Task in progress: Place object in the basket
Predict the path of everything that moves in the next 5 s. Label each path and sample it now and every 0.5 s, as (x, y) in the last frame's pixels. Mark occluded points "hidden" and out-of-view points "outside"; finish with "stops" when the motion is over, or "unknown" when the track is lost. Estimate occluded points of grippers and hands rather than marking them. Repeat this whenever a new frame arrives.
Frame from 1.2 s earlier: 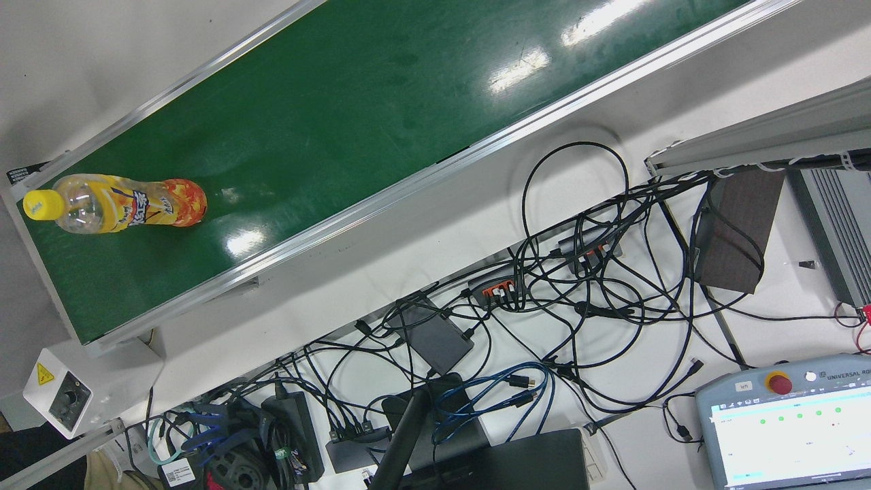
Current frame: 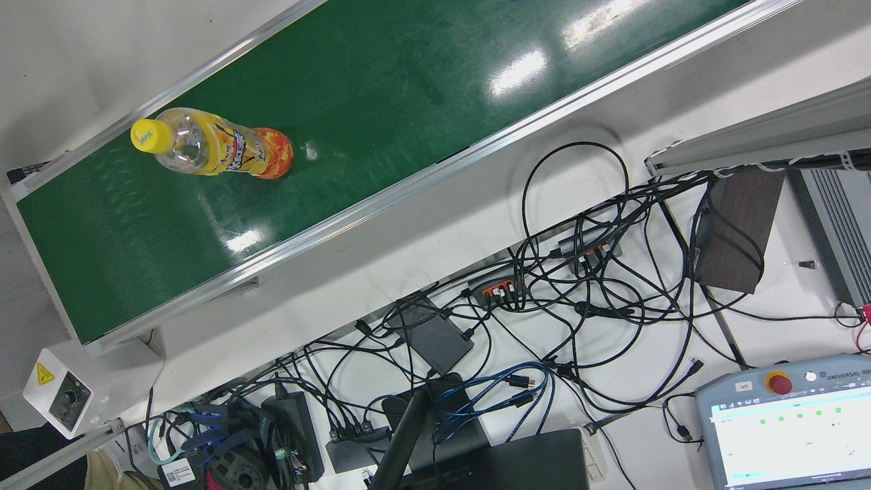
yellow-capped iced tea bottle: (211, 144) (257, 115) (305, 86) (360, 57) (414, 28) (446, 11) hidden hidden hidden hidden hidden

